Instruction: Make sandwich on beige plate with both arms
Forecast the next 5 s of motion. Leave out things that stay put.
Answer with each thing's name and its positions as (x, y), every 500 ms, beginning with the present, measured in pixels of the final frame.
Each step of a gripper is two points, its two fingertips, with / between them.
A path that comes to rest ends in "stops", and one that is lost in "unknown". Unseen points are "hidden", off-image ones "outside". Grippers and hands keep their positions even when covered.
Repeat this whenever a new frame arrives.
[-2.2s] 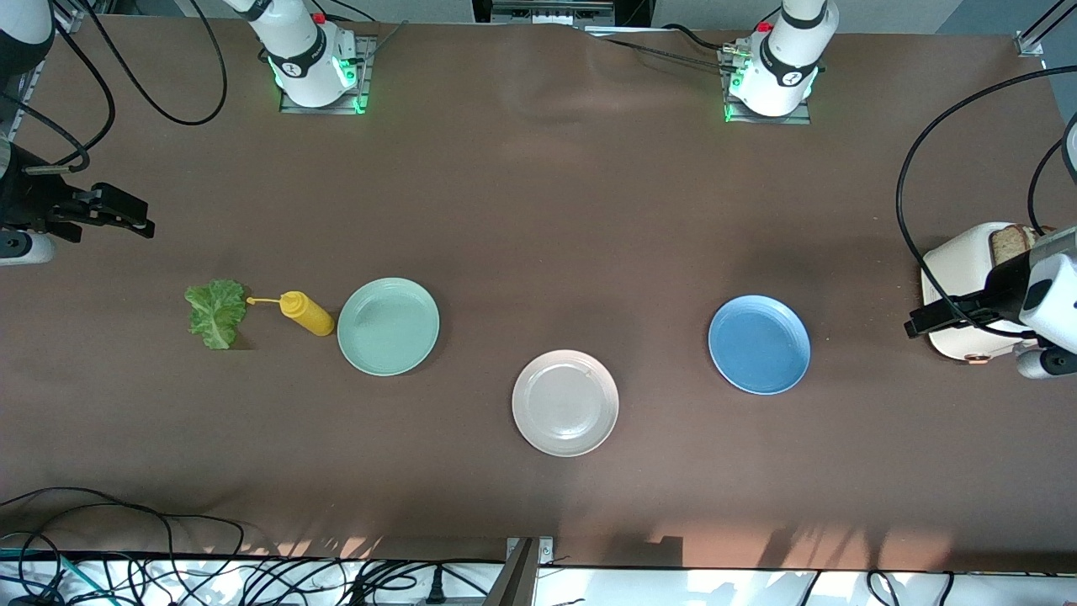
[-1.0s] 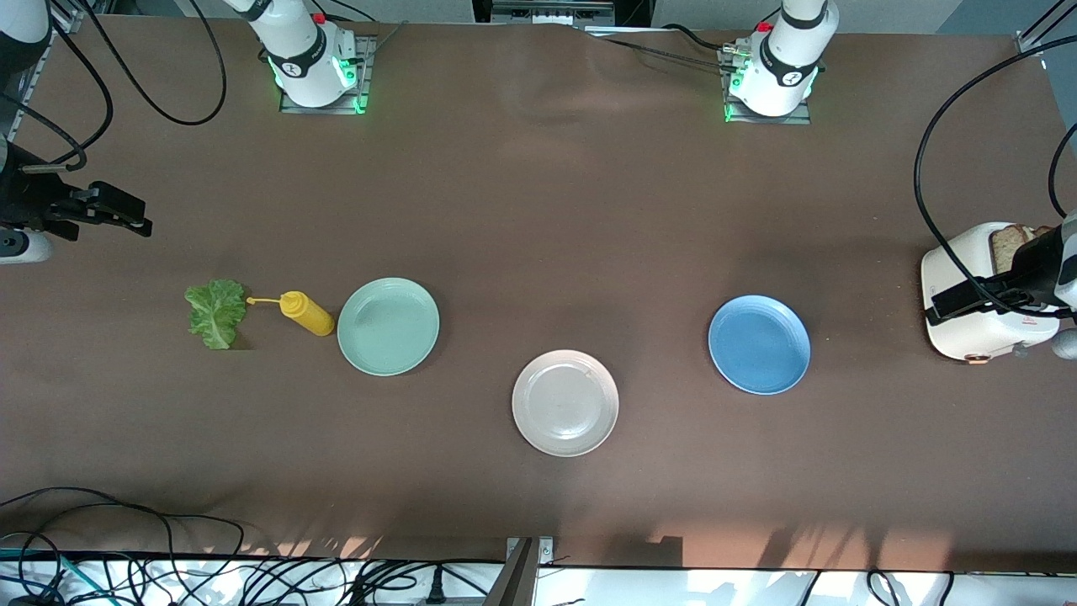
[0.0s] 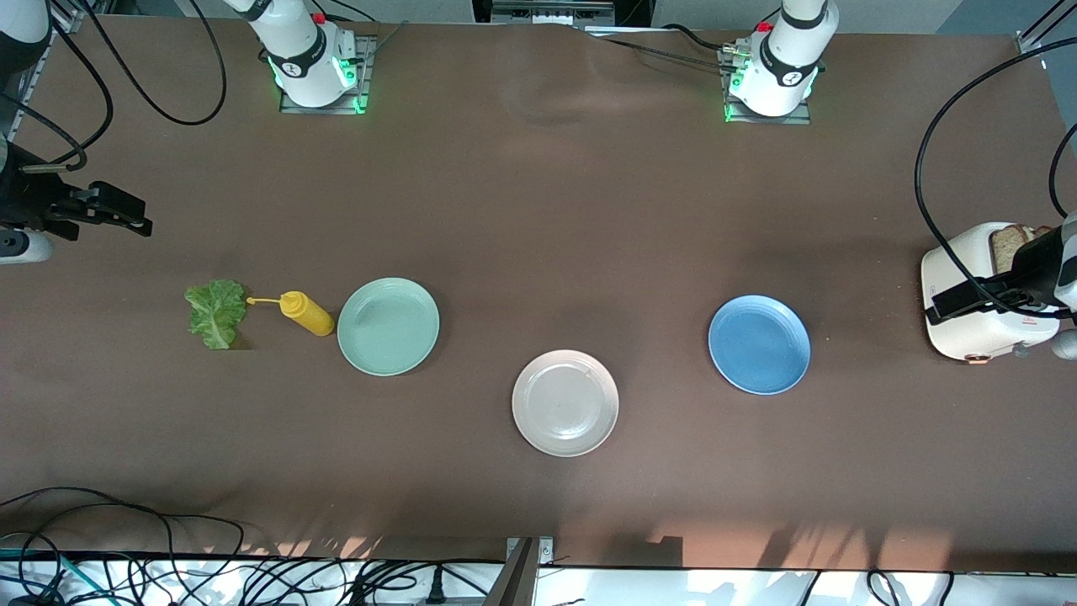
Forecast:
robot's left gripper: (930, 317)/(991, 307) (928, 317)/(989, 307) (928, 317)/(989, 307) (928, 317)/(989, 307) (927, 317)/(989, 307) (927, 317)/(988, 307) (926, 317)/(988, 307) (926, 317)/(988, 307) (934, 315)/(996, 306) (1019, 306)/outside (1040, 295)/outside

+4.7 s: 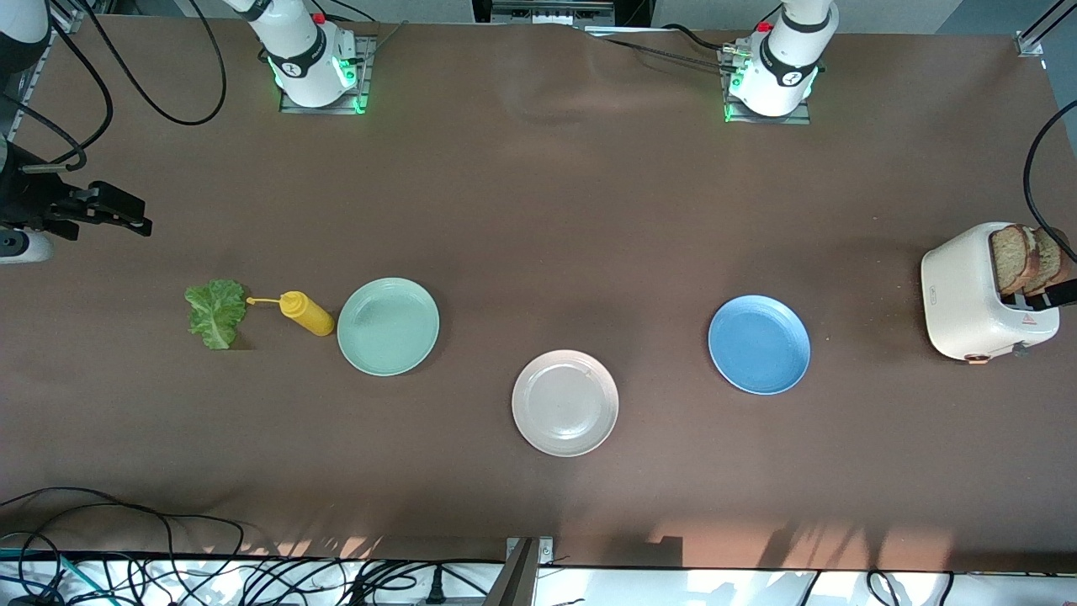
slice of bread: (1013, 259) (1013, 259) (1013, 259) (1013, 259) (1013, 259) (1025, 263) (988, 267) (827, 297) (673, 338) (594, 379) (561, 398)
robot's left gripper: (1034, 304)/outside (1032, 283)/outside (992, 271)/(1043, 267) (1004, 254)/(1053, 252) (1017, 252)/(1029, 251) (1042, 249)/(1050, 249) (1031, 237)/(1037, 238) (836, 259)/(841, 258) (676, 321)/(680, 319) (588, 365)/(591, 363) (560, 378)/(562, 376)

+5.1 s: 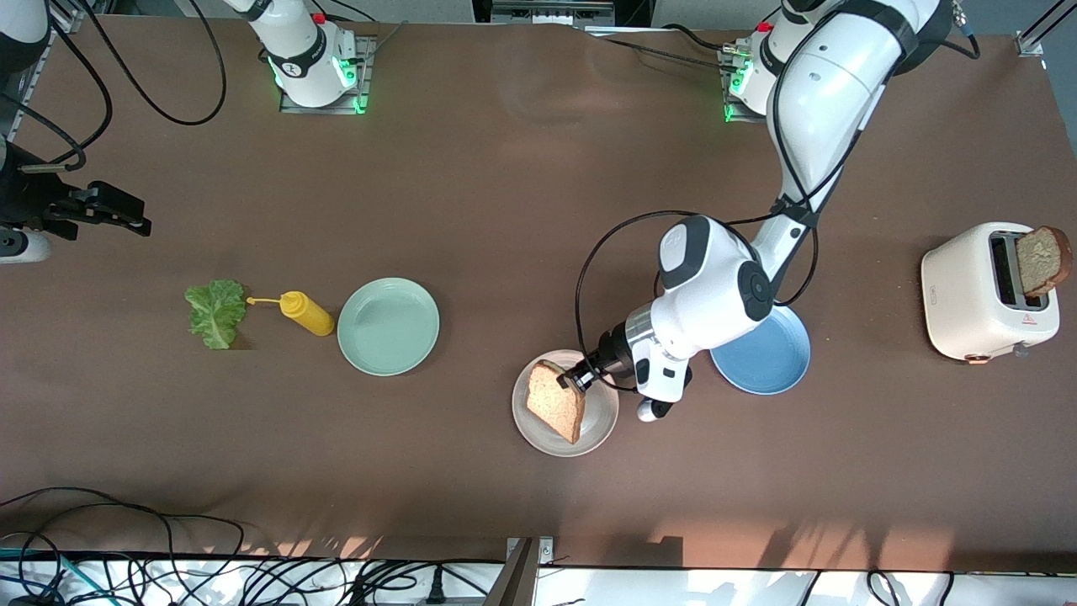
robot's left gripper: (558, 381)/(561, 379) (555, 387)/(557, 384) (554, 386)/(556, 384) (559, 390)/(562, 386) (553, 399)/(577, 377) (562, 384)/(597, 362) (599, 382)/(636, 359) (719, 369)/(764, 348) (868, 338)/(922, 319) (926, 322)/(988, 308) (935, 314)/(997, 299)
robot's right gripper: (77, 233)/(145, 230) (77, 233)/(145, 230) (77, 233)/(145, 230) (77, 233)/(145, 230) (77, 233)/(145, 230) (77, 233)/(145, 230) (78, 233)/(145, 230) (79, 233)/(146, 230) (83, 229)/(150, 225) (85, 229)/(151, 226) (98, 258)/(161, 251)

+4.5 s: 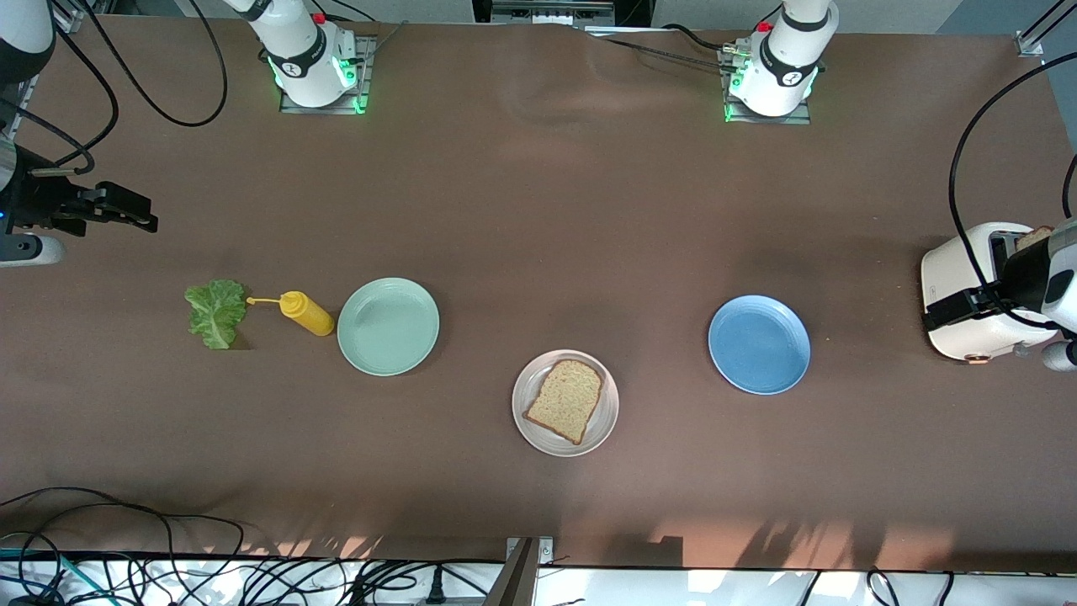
green lettuce leaf: (215, 313) (215, 313) (215, 313) (215, 313) (215, 313) (216, 312) (218, 305) (220, 294) (268, 282) (321, 269) (395, 266)
robot's right gripper: (86, 229)/(152, 226) (98, 259)/(161, 252) (128, 296)/(183, 286) (161, 325)/(212, 312) (171, 331)/(216, 314) (188, 330)/(226, 315) (207, 327)/(215, 324) (210, 313)/(215, 310) (192, 283)/(197, 281) (235, 267)/(240, 265) (375, 291)/(380, 289)

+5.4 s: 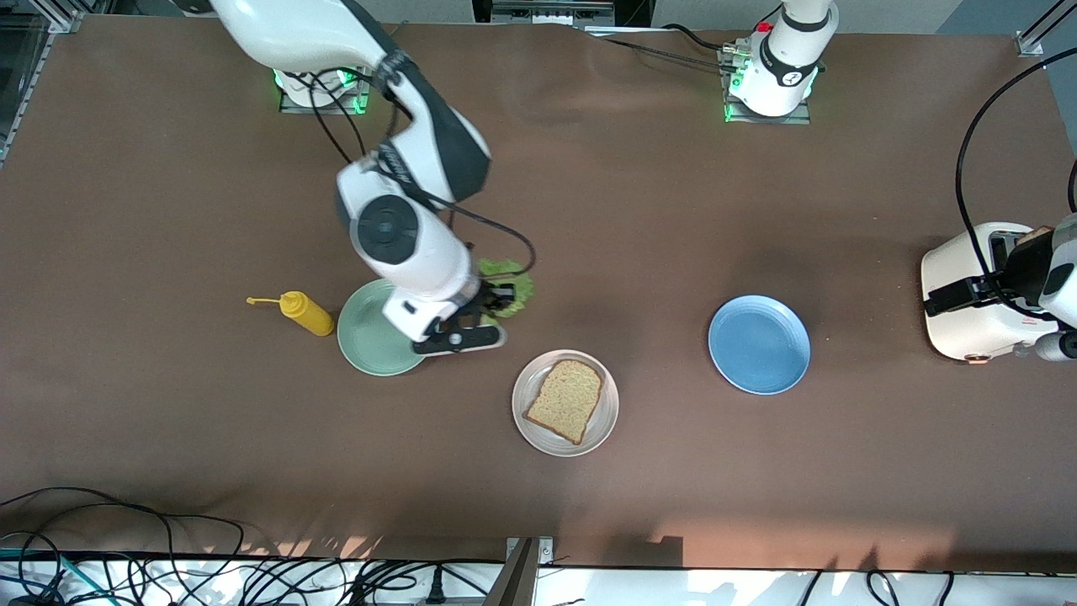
slice of bread: (564, 401) (564, 401) (564, 401) (564, 400) (564, 398) (564, 397) (558, 388) (554, 378) stops
green lettuce leaf: (503, 288) (531, 317) (558, 346) (572, 362) (571, 367) (571, 369) (568, 362) (564, 352) stops
beige plate: (565, 402) (565, 402) (565, 402) (565, 402) (564, 401) (564, 401) (559, 391) (555, 381) stops
robot's left gripper: (928, 308)/(991, 297) (928, 308)/(990, 297) (928, 308)/(990, 297) (928, 308)/(990, 297) (928, 308)/(990, 297) (925, 307)/(987, 296) (925, 307)/(987, 296) (924, 307)/(987, 296) (924, 307)/(986, 296) (925, 307)/(988, 296) (981, 303)/(1044, 290)
robot's right gripper: (484, 314)/(489, 313) (525, 352)/(529, 352) (557, 364)/(560, 365) (550, 381)/(554, 382) (548, 383)/(551, 384) (544, 378)/(560, 382) (520, 367)/(562, 372) (512, 369)/(555, 367) (521, 361)/(566, 356) (481, 373)/(529, 364) (381, 359)/(429, 344)

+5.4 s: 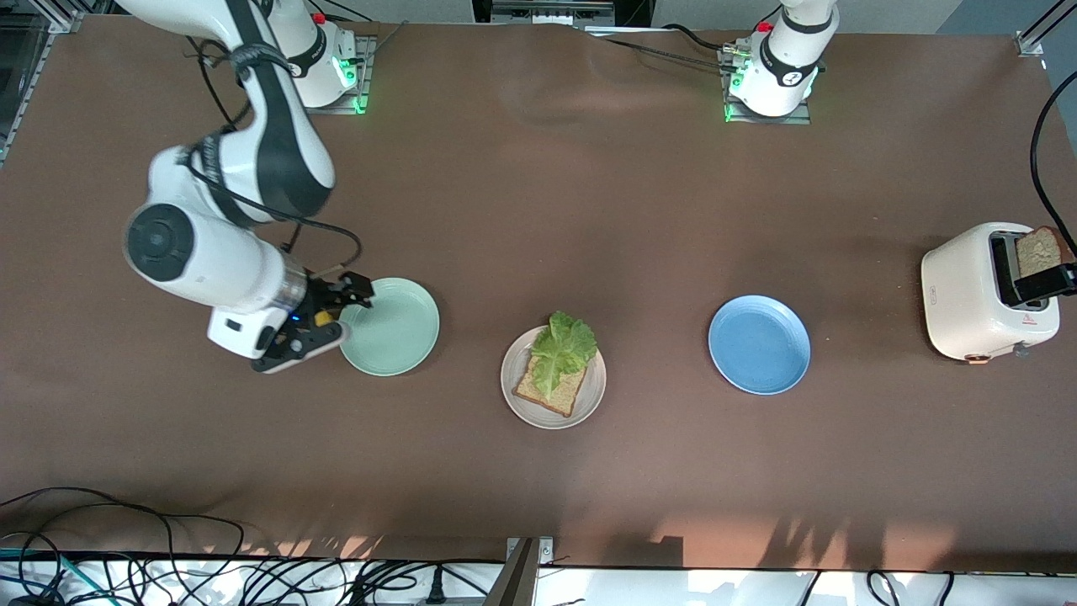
yellow mustard bottle: (303, 311) (303, 311) (303, 311) (303, 311) (303, 311) (303, 311) (303, 314) (304, 321) (306, 327) (328, 332) (385, 335)
robot's left gripper: (1008, 298)/(1072, 287) (1010, 297)/(1075, 286) (1014, 290)/outside (1013, 288)/outside (1020, 275)/outside (1001, 283)/(1068, 273) stops
robot's right gripper: (315, 326)/(366, 305) (240, 305)/(287, 271) (201, 306)/(234, 258) (204, 325)/(217, 277) (249, 338)/(254, 293) (283, 341)/(285, 298) (311, 340)/(311, 298) (323, 338)/(323, 302) (326, 339)/(327, 319) (318, 349)/(320, 330) (356, 346)/(361, 327)

